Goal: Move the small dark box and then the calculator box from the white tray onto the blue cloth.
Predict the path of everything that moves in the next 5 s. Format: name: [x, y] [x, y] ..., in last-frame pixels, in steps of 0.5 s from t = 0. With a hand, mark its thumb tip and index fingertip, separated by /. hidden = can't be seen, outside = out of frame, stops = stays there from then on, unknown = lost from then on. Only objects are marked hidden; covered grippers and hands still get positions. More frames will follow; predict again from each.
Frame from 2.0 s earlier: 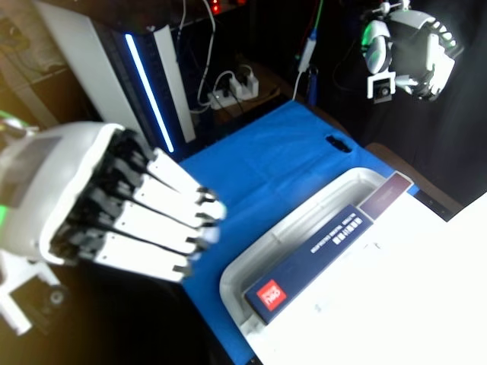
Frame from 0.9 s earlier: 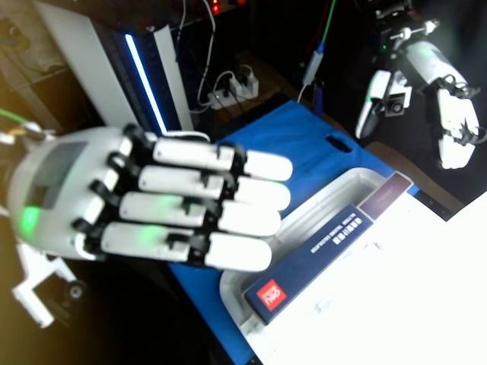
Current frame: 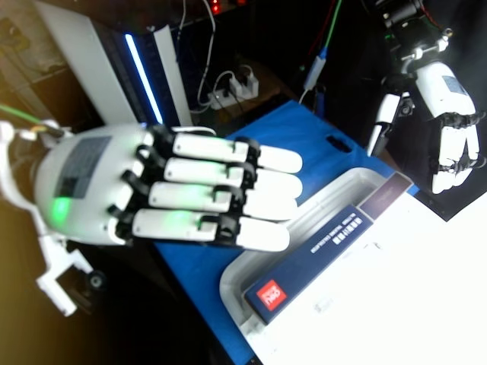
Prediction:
small maroon and white mouse box: [386, 204] [386, 204] [381, 199] [379, 180] [376, 161] [340, 156] [320, 148] [309, 146] [301, 146] [291, 144] [287, 147]
left robot hand: [232, 144]/[301, 163] [232, 142]/[301, 160] [234, 137]/[303, 151] [235, 132]/[305, 146] [236, 128]/[307, 141] [234, 135]/[302, 152] [232, 137]/[302, 155] [232, 137]/[301, 154] [234, 137]/[303, 154] [236, 136]/[304, 151] [237, 144]/[306, 157]
right robot hand: [371, 155]/[437, 192] [358, 166]/[409, 202] [374, 171]/[411, 191] [371, 154]/[405, 170] [368, 136]/[399, 149] [338, 130]/[354, 148] [319, 121]/[332, 138] [311, 119]/[320, 138] [304, 124]/[313, 144] [302, 129]/[310, 152] [301, 126]/[316, 156]

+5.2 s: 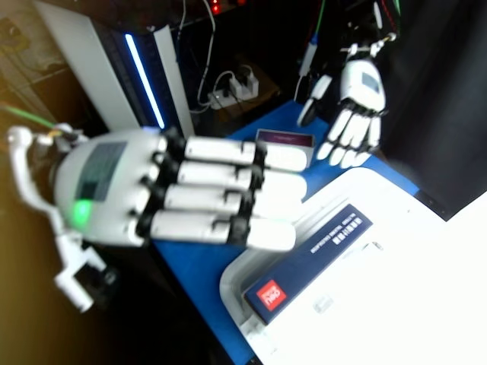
navy and white calculator box: [310, 274] [310, 274] [310, 274] [310, 274] [310, 274] [306, 276] [305, 255] [293, 229] [278, 204] [263, 179] [252, 182]
left robot hand: [237, 148]/[307, 160] [253, 186]/[358, 239] [263, 215]/[359, 270] [273, 243]/[360, 301] [277, 263]/[351, 322] [268, 275]/[328, 313] [263, 252]/[326, 293] [253, 222]/[314, 261] [241, 194]/[298, 226] [228, 166]/[282, 192] [223, 169]/[269, 192]
right robot hand: [301, 125]/[319, 157] [327, 119]/[354, 148] [327, 116]/[358, 144] [328, 114]/[361, 141] [327, 113]/[363, 139] [327, 113]/[363, 140] [327, 116]/[363, 143] [329, 121]/[363, 148] [331, 125]/[363, 153] [333, 130]/[363, 157] [335, 132]/[364, 158]

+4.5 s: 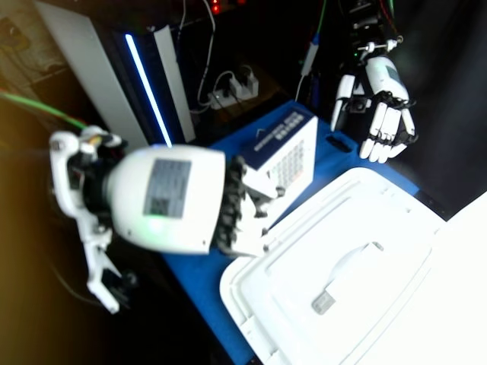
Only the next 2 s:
navy and white calculator box: [263, 179] [252, 182] [240, 185] [238, 185] [236, 185]
left robot hand: [228, 166]/[282, 192] [223, 169]/[269, 192] [218, 172]/[256, 192] [218, 170]/[270, 195] [217, 169]/[281, 196]

